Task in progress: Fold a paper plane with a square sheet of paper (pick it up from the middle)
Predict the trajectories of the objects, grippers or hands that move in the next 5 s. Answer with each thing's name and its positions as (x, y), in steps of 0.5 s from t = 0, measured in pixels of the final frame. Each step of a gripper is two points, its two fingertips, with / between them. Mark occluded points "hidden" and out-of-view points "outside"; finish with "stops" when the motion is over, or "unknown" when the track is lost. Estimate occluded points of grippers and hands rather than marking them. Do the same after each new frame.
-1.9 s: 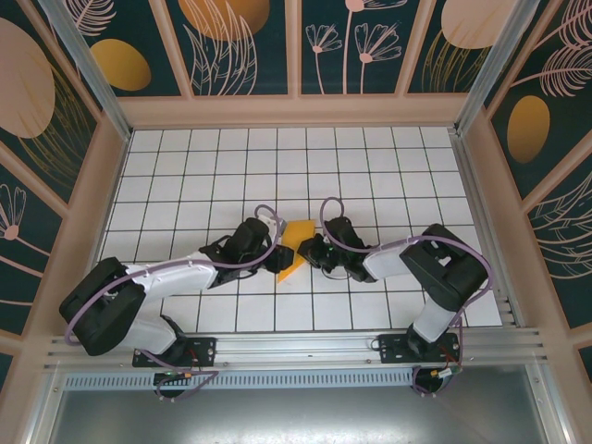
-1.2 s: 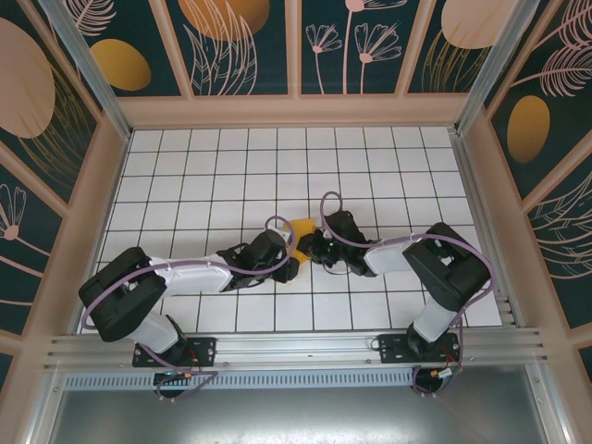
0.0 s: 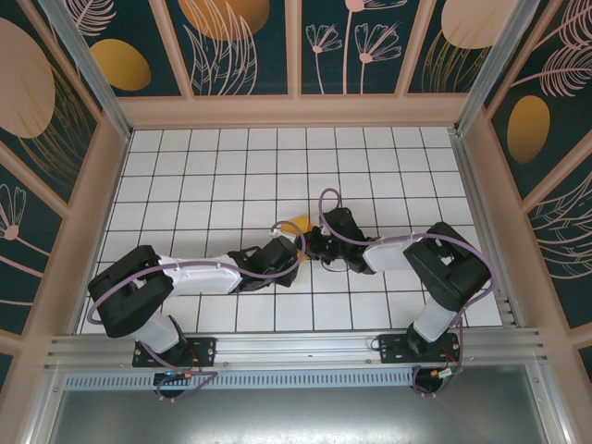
orange folded paper: (295, 241) (295, 241) (295, 242) (297, 244) (301, 248) (302, 250) (303, 251) (308, 249) (313, 247) stops
robot's left gripper: (283, 265)/(292, 268) (280, 264)/(291, 268) (281, 265)/(288, 268) (285, 265)/(286, 265) (289, 270)/(291, 270) (290, 272)/(291, 272) (292, 272)/(294, 273) (296, 271)/(297, 271) (300, 267)/(302, 267) stops
robot's right gripper: (296, 245)/(296, 245) (294, 245)/(294, 246) (293, 245)/(293, 245) (302, 231)/(310, 238) (310, 226)/(320, 232) (304, 242)/(307, 243) (299, 250)/(300, 251) (302, 247)/(303, 248) (320, 247)/(322, 248) stops

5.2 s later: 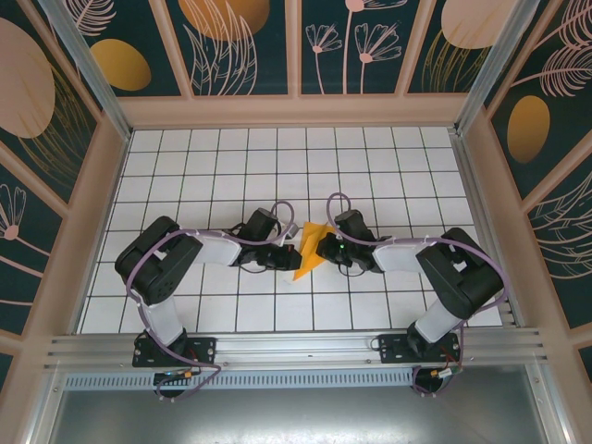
robot's right gripper: (319, 250)/(321, 250) (314, 240)/(315, 241) (309, 244)/(310, 244) stops

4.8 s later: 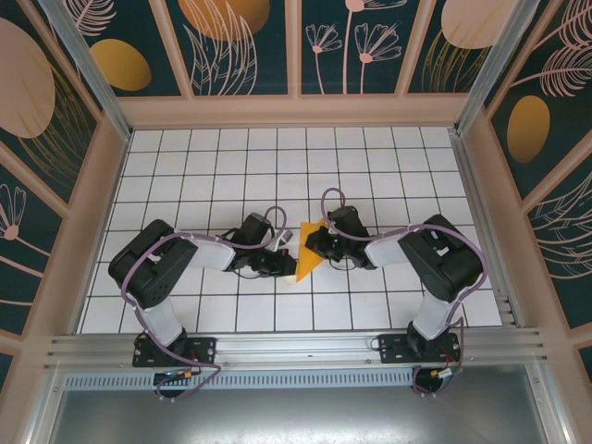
robot's left gripper: (298, 273)/(298, 273) (297, 274)/(299, 274) (296, 262)/(299, 262) (307, 258)/(309, 257) (302, 268)/(305, 268) (298, 275)/(301, 275) (300, 266)/(304, 266) (300, 274)/(304, 274) (298, 279)/(301, 279) (301, 267)/(304, 267) (306, 271)/(307, 271)

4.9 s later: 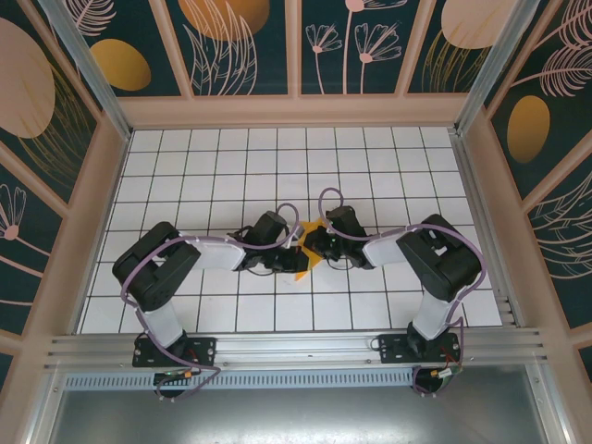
robot's left gripper: (308, 267)/(309, 267) (303, 275)/(304, 275) (291, 284)/(293, 284) (306, 257)/(308, 257) (304, 265)/(305, 265) stops
robot's right gripper: (306, 243)/(307, 244) (306, 244)/(307, 244) (305, 243)/(307, 244) (305, 243)/(307, 244) (305, 242)/(307, 243) (308, 237)/(309, 237) (306, 247)/(307, 247) (312, 235)/(313, 235) (327, 216)/(327, 216) (326, 208)/(326, 208) (309, 242)/(309, 242)

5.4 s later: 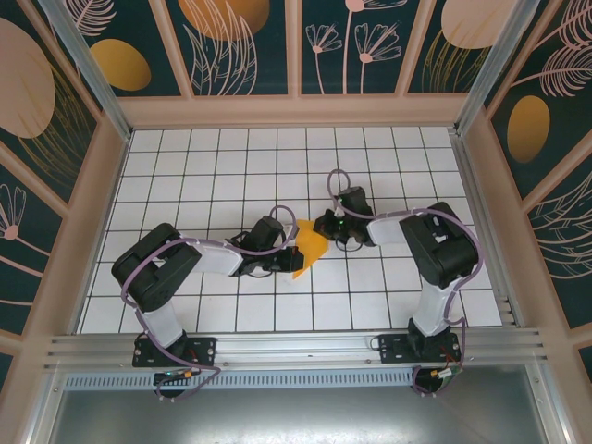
robot's right gripper: (315, 228)/(315, 229) (327, 211)/(328, 211) (308, 244)/(308, 244) (303, 252)/(303, 252) (304, 245)/(304, 245) (315, 226)/(316, 226) (321, 216)/(321, 216) (303, 232)/(304, 232) (306, 237)/(306, 237) stops

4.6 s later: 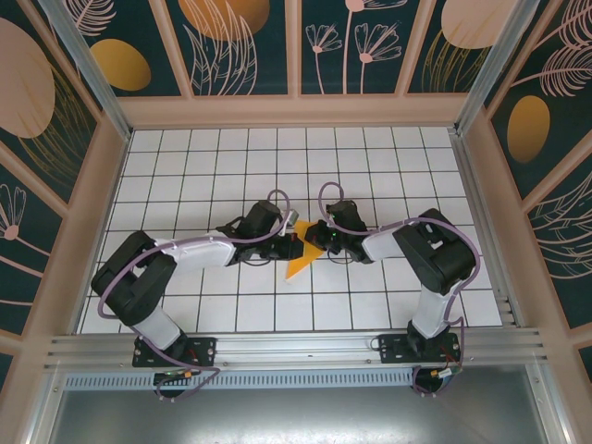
robot's left gripper: (303, 252)/(304, 252) (302, 260)/(302, 260) (296, 268)/(297, 268) (289, 276)/(291, 276) (285, 278)/(286, 278) (298, 254)/(300, 254) (296, 261)/(296, 261) (295, 261)/(296, 261) (295, 261)/(296, 261) (293, 263)/(294, 263) (289, 248)/(295, 248)
robot's right gripper: (306, 237)/(306, 237) (306, 237)/(306, 237) (305, 236)/(306, 237) (306, 237)/(306, 237) (305, 237)/(306, 237) (305, 237)/(305, 237) (305, 235)/(305, 236) (322, 218)/(323, 219) (329, 214)/(333, 217) (326, 232)/(335, 238) (324, 237)/(334, 245)

